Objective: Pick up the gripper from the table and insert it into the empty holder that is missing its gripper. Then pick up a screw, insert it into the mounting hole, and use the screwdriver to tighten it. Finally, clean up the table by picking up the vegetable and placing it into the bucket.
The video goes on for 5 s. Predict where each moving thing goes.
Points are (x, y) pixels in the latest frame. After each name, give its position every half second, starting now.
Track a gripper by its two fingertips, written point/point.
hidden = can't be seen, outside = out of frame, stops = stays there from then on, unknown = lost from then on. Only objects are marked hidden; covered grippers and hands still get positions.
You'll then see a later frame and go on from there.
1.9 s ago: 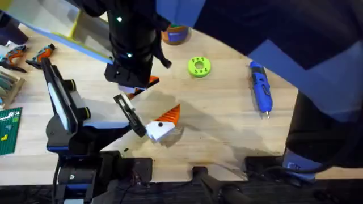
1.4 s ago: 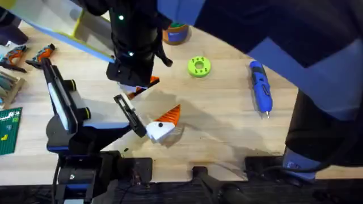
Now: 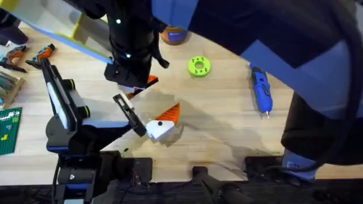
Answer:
robot's right gripper: (131, 81)/(131, 81) (129, 80)/(129, 80) (127, 81)/(127, 81) (132, 80)/(132, 80) (128, 79)/(128, 79) (127, 78)/(127, 78) (127, 77)/(127, 77) (124, 73)/(124, 73) (124, 67)/(124, 67) (128, 69)/(128, 69) (124, 64)/(124, 64)

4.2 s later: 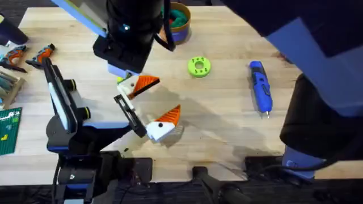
robot's right gripper: (125, 67)/(125, 67) (126, 64)/(126, 64) (124, 66)/(124, 66) (126, 73)/(126, 73) (124, 74)/(124, 74) (127, 77)/(127, 77) stops

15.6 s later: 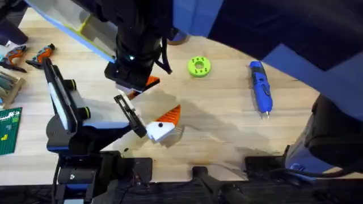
small black screw: hidden hidden hidden (132, 84) (132, 84) (132, 84) (139, 94) (141, 97) stops
robot's left gripper: (161, 81)/(180, 106) (161, 81)/(180, 105) (161, 81)/(180, 106) (161, 81)/(180, 105) (161, 81)/(180, 106) (161, 81)/(180, 106) (167, 90)/(172, 95) (169, 92)/(169, 92) stops
robot's right gripper: (129, 82)/(129, 82) (126, 92)/(139, 64) (126, 86)/(140, 58) (167, 56)/(192, 33) (243, 65)/(271, 61) (267, 64)/(296, 66) (268, 64)/(297, 67) (263, 67)/(289, 69) (251, 78)/(276, 77) (247, 81)/(270, 80) (259, 80)/(259, 80)

